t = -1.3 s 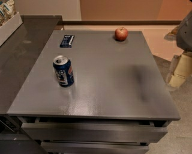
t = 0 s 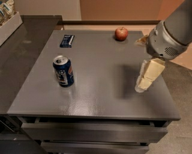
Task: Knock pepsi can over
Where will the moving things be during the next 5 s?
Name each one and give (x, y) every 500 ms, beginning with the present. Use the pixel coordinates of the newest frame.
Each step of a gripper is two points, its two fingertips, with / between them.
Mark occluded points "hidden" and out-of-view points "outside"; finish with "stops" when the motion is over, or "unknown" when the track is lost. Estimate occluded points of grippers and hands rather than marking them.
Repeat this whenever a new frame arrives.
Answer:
robot gripper: (139, 90)/(136, 43) (121, 90)/(116, 46) (104, 88)/(99, 47) (91, 87)/(85, 47) (82, 87)/(75, 48) (75, 86)/(68, 49) (71, 86)/(64, 50) (68, 86)/(61, 50) (68, 86)/(61, 50) (62, 79)/(60, 56) (60, 75)/(60, 57)

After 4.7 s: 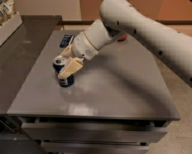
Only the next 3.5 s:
blue pepsi can: (64, 72) (64, 70) (67, 68) (76, 64) (86, 63) (93, 62) (99, 63) (97, 69)
robot gripper: (60, 77)/(60, 57) (60, 74)/(60, 57) (62, 72)/(62, 55) (71, 70)/(70, 52) (82, 68)/(81, 52) (89, 69)/(88, 53) (95, 71)/(95, 55) (99, 80)/(95, 54)

